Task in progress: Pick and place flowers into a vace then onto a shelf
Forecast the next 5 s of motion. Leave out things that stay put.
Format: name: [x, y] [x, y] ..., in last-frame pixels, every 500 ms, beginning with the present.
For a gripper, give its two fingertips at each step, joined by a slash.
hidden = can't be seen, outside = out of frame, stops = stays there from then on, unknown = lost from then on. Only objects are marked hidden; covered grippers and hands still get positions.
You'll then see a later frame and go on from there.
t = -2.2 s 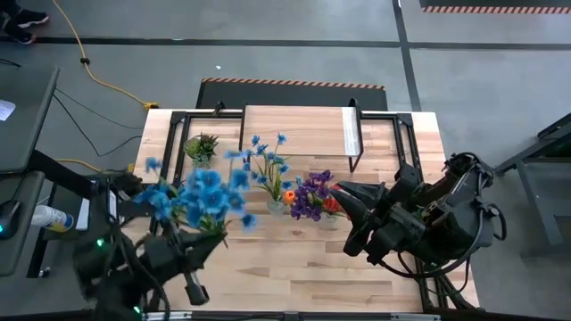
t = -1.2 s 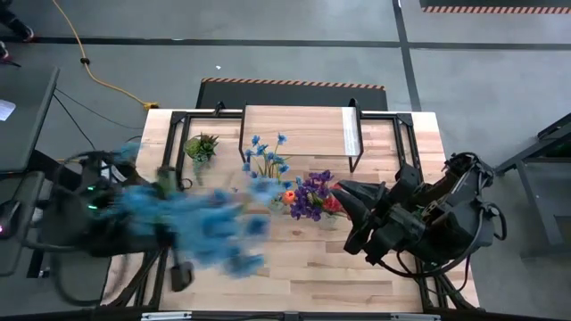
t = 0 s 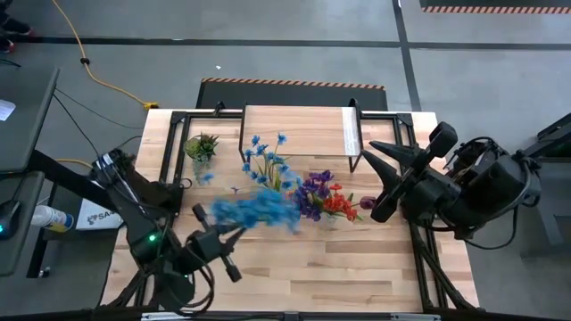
large blue flower bouquet: [252, 211] [239, 185] [230, 164] [244, 168] [259, 169] [263, 166] [268, 162] [270, 164] [272, 166] [274, 170] [278, 176]
robot's left gripper: [253, 222]/[254, 223] [245, 201]/[246, 202] [250, 188]/[251, 189] [260, 192]/[261, 193] [269, 193]/[271, 194] [272, 183]/[274, 184] [274, 181]/[275, 182] [276, 184]/[277, 185] [279, 187]/[280, 188] [278, 187]/[283, 190] [279, 190]/[284, 193]
robot's right gripper: [362, 151]/[367, 143] [361, 151]/[366, 143] [361, 151]/[366, 143] [360, 153]/[365, 145] [355, 144]/[360, 137] [350, 142]/[355, 135] [345, 147]/[349, 139] [341, 154]/[345, 146] stops

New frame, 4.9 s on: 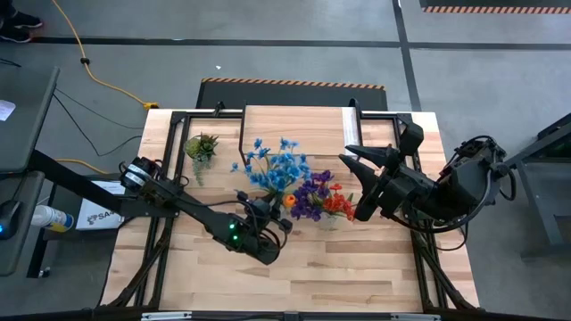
large blue flower bouquet: [277, 174] [279, 182] [278, 186] [274, 187] [270, 189] [269, 191] [270, 193] stops
orange tulip: [289, 201] [292, 207] [291, 211] [285, 212] [280, 214] [277, 216] stops
robot's left gripper: [279, 190]/[284, 193] [280, 192]/[285, 195] [279, 195]/[284, 199] [275, 193]/[280, 196] [272, 195]/[276, 199] [269, 200]/[274, 204] [266, 207]/[271, 211] [260, 213]/[264, 217] [253, 222]/[257, 226] [248, 235]/[252, 239] [241, 241]/[245, 245]
robot's right gripper: [340, 156]/[344, 148] [340, 155]/[344, 147] [340, 155]/[344, 147] [340, 155]/[344, 147] [340, 156]/[344, 148] [340, 156]/[344, 148] [340, 156]/[344, 148] [340, 156]/[344, 148] [341, 153]/[346, 146] [365, 147]/[370, 140] [377, 193]/[382, 185]

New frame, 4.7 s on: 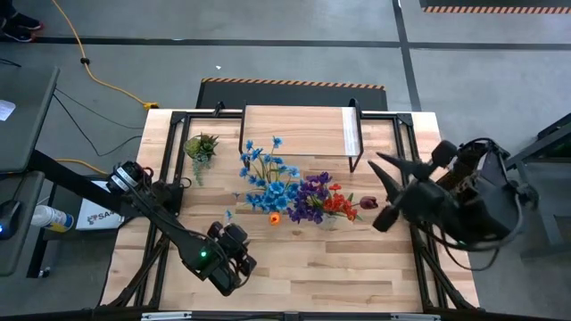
robot's left gripper: [245, 239]/[249, 243] [239, 238]/[242, 243] [233, 235]/[237, 239] [229, 235]/[233, 239] [230, 233]/[234, 238] [230, 234]/[234, 238] [232, 236]/[236, 240] stops
robot's right gripper: [369, 160]/[375, 153] [379, 225]/[383, 217] [368, 256]/[371, 248] [369, 228]/[373, 221] [396, 170]/[398, 162] [403, 173]/[403, 167] [400, 194]/[400, 189] [388, 207]/[388, 203] [379, 209]/[380, 205] [371, 214]/[372, 209] [356, 217]/[359, 204]

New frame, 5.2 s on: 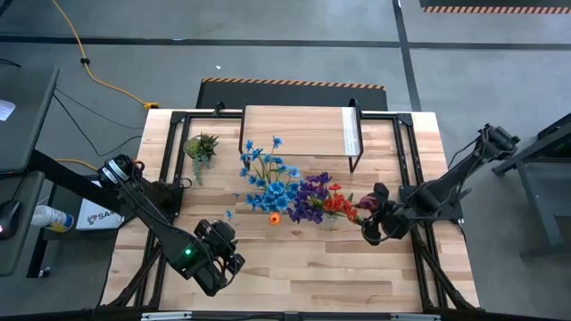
robot's right gripper: [350, 219]/[354, 207] [347, 225]/[350, 213] [345, 226]/[348, 213] [344, 226]/[347, 212] [345, 231]/[346, 217] [345, 231]/[347, 218] [346, 233]/[347, 220] [343, 230]/[345, 213] [341, 227]/[346, 211] [340, 227]/[345, 211] [339, 222]/[344, 205]

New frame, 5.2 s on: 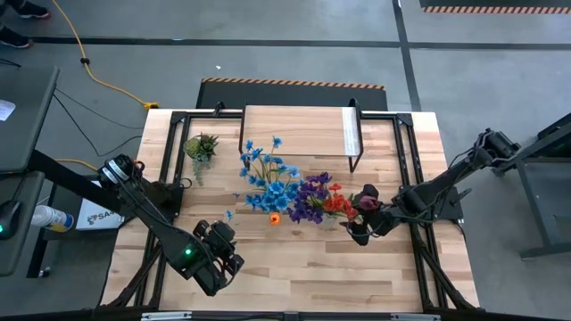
glass vase with purple and red flowers: [327, 202] [327, 202] [326, 202] [326, 199] [326, 197] [326, 194] [326, 192] [326, 191] [325, 190] [327, 186] [332, 182]
robot's right gripper: [339, 222]/[344, 206] [334, 223]/[339, 206] [329, 225]/[335, 208] [328, 220]/[335, 204] [327, 218]/[335, 202] [323, 217]/[331, 201] [323, 216]/[331, 200] [322, 212]/[331, 197] [323, 210]/[329, 199] stops

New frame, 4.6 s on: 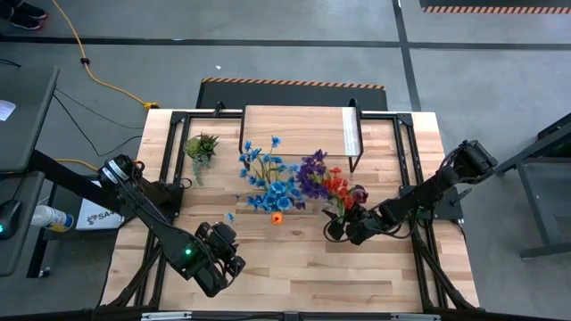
glass vase with purple and red flowers: [328, 185] [333, 181] [342, 180] [344, 181] [341, 183] [342, 184] [341, 185] [342, 182] [345, 173] [354, 154] [356, 129]
robot's right gripper: [323, 209]/[330, 198] [324, 207]/[331, 196] [336, 209]/[342, 198] [345, 210]/[351, 199] [345, 216]/[351, 205] [350, 219]/[356, 208] [349, 221]/[354, 210] [349, 219]/[355, 208] [356, 201]/[363, 189] [361, 177]/[370, 164] [357, 153]/[369, 141]

